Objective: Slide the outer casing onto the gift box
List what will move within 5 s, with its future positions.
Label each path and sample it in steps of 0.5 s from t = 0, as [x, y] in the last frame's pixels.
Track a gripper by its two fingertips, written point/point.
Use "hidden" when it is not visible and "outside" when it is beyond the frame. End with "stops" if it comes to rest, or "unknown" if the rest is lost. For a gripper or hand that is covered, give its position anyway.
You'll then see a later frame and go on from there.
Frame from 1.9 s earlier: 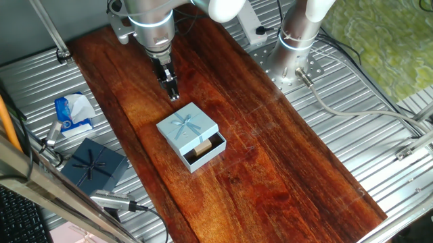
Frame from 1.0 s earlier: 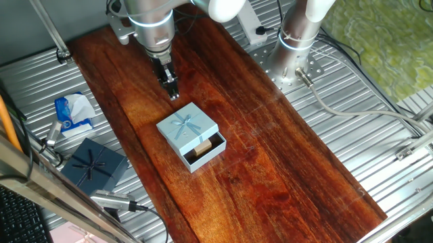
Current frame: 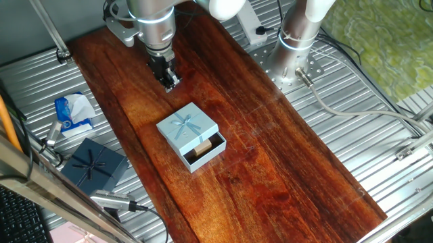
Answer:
gripper: [168, 90]/[168, 89] [168, 90]/[168, 90] [167, 91]/[167, 91] [166, 96]/[166, 96] [165, 101]/[165, 101] [166, 110]/[166, 110] [166, 112]/[166, 112] stops

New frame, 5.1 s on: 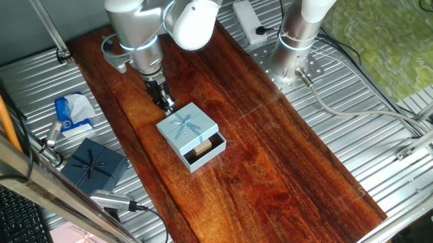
light blue gift box casing with bow: [187, 128] [187, 128] [187, 128] [188, 128] [189, 129] [189, 130] [190, 132] [191, 132] stops

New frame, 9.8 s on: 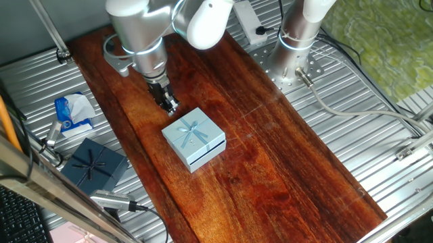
gripper: [170, 113]/[170, 113] [170, 114]/[170, 114] [167, 103]/[167, 103] [166, 105]/[166, 105] [166, 105]/[166, 105] [167, 104]/[167, 104] [167, 106]/[167, 106] [169, 111]/[169, 111] [170, 114]/[170, 114] [172, 117]/[172, 117] [173, 119]/[173, 119]

